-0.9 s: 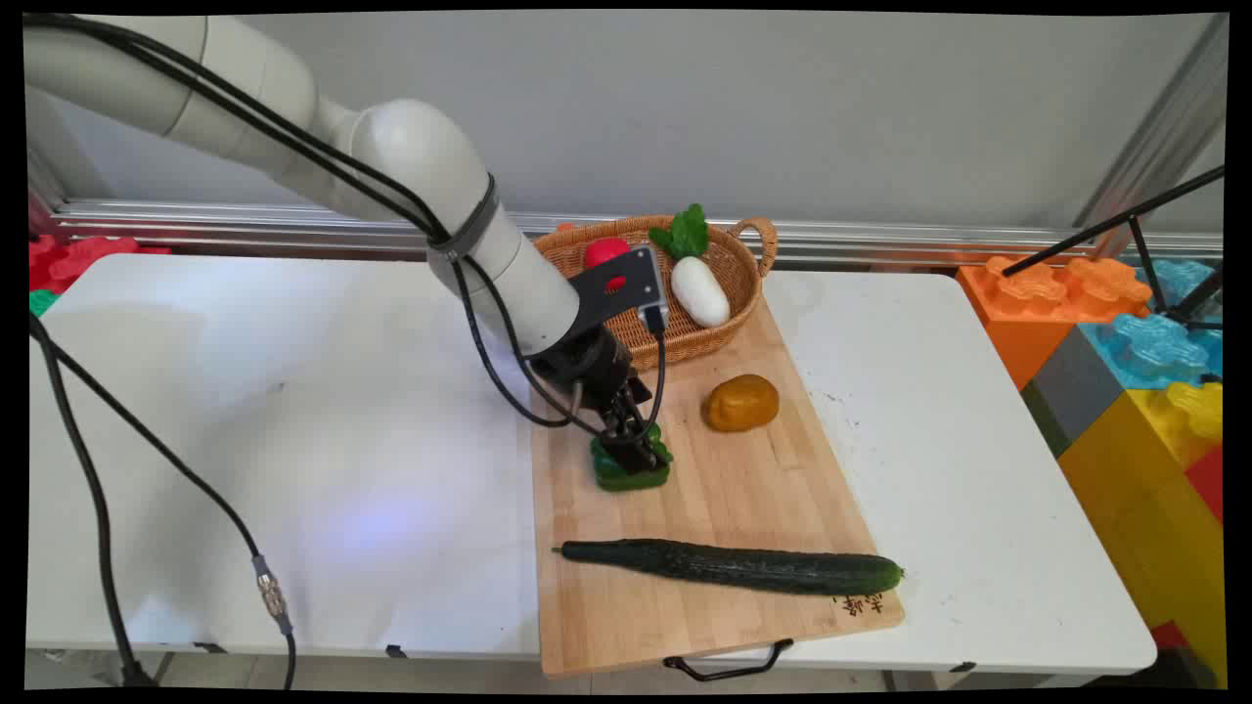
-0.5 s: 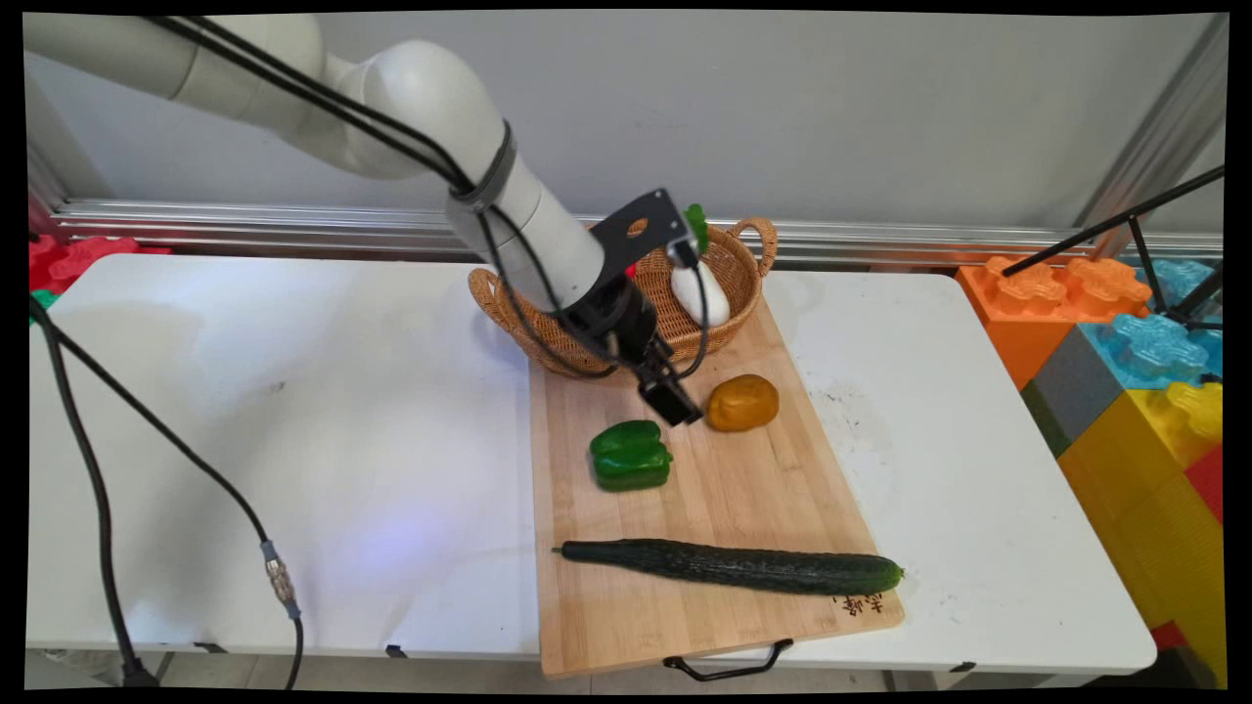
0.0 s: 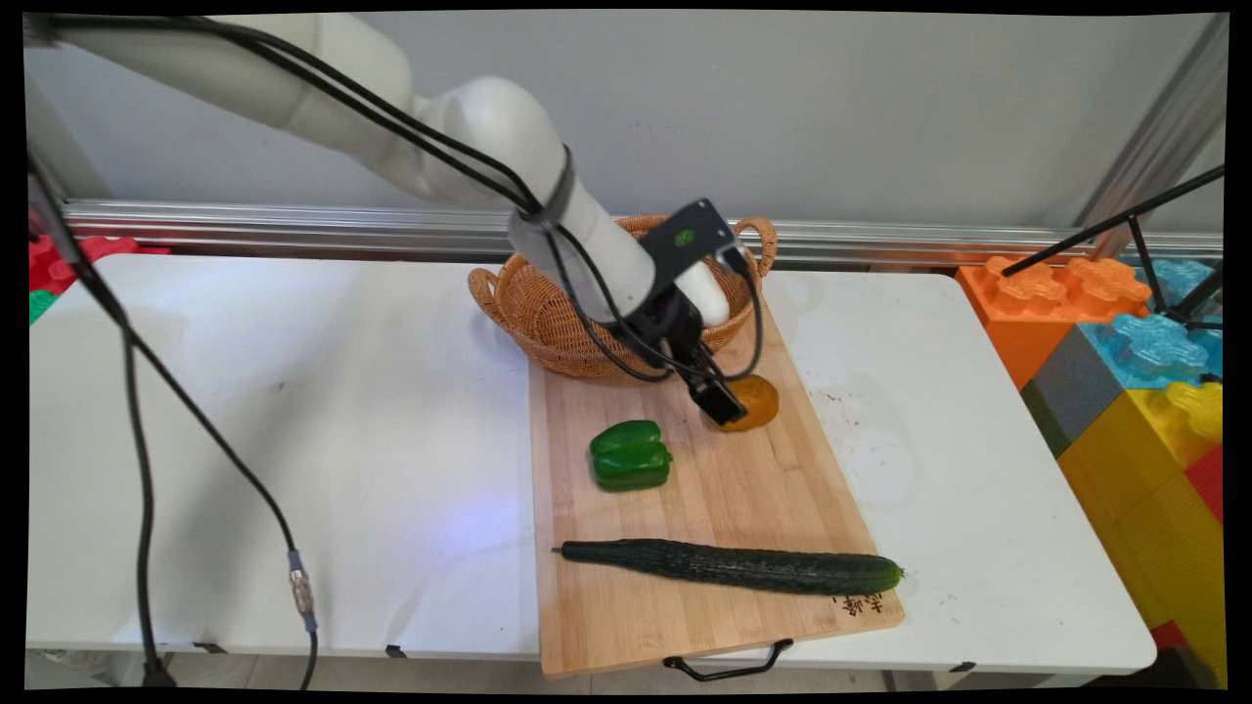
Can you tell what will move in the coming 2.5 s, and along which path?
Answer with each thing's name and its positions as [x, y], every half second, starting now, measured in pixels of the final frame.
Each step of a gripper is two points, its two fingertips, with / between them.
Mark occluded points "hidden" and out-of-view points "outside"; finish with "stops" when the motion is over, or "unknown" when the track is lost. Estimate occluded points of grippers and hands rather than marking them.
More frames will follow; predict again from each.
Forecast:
brown potato: [741, 403] [741, 403] [750, 367] [758, 329] [693, 306] [622, 284]
black robot gripper: [726, 422]/[738, 405] [751, 430]/[741, 392] [761, 390]/[748, 354] [768, 347]/[755, 314] [705, 321]/[693, 291] [636, 296]/[626, 270]

